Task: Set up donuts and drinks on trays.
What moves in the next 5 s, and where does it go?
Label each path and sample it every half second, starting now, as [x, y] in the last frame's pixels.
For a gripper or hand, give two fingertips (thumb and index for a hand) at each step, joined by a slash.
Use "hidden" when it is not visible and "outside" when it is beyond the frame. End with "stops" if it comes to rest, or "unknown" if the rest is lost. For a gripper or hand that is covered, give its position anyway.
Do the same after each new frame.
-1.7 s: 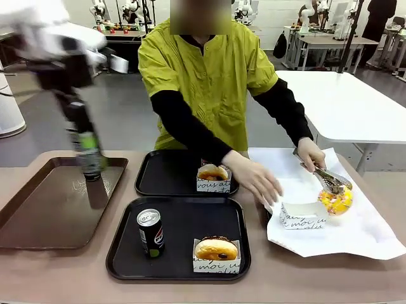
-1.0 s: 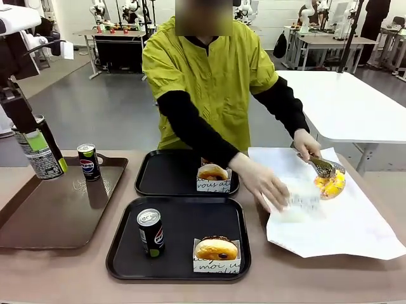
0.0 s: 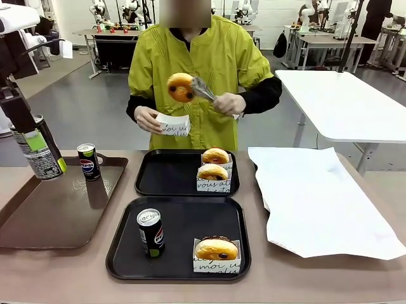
black and green soda can: [37, 147] [37, 147] [62, 148] [109, 150] [36, 148] [21, 149] [40, 147] [131, 158] [152, 159] [152, 161] [156, 163]
yellow sprinkled donut: [181, 87] [174, 106] [171, 116] [200, 167] [221, 212] stops
white printed paper box: [173, 125] [173, 120] [174, 123] [202, 177] [219, 219] stops
metal tongs: [212, 97] [204, 103] [223, 94] [245, 100] [256, 101] [248, 105] [234, 105] [232, 103] [234, 103] [241, 106] [243, 108]
hand on the left: [159, 114]/[162, 125] [160, 110]/[163, 118] [159, 113]/[162, 121] [185, 161]/[187, 175] [205, 205]/[206, 221] [173, 150]/[171, 157] outside outside outside outside outside
hand on the right: [214, 100]/[215, 107] [207, 101]/[206, 109] [227, 98]/[223, 110] [244, 102]/[236, 112] [252, 98]/[244, 110] [246, 105]/[237, 116] [231, 106]/[223, 119] [228, 103]/[221, 117] [231, 103]/[224, 117] [237, 105]/[231, 118] [239, 107]/[234, 120]
robot's left gripper: [39, 149]/[34, 138] [39, 149]/[34, 139] [65, 150]/[59, 139] [121, 149]/[113, 139] [39, 151]/[38, 138] [18, 152]/[17, 138] [32, 151]/[31, 138] [144, 160]/[133, 151] [159, 160]/[146, 153] [158, 163]/[145, 156] [165, 161]/[152, 156]

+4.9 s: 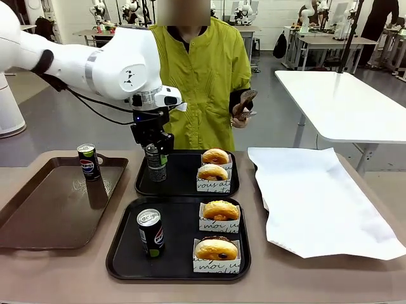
robot's left gripper: [163, 163]/[150, 157] [165, 162]/[153, 157] [166, 164]/[150, 158] [166, 150]/[143, 142] [151, 149]/[122, 143] [155, 148]/[127, 141] [140, 139]/[112, 133] [46, 125]/[15, 122] [30, 144]/outside [35, 140]/[6, 142] [9, 117]/[2, 140]

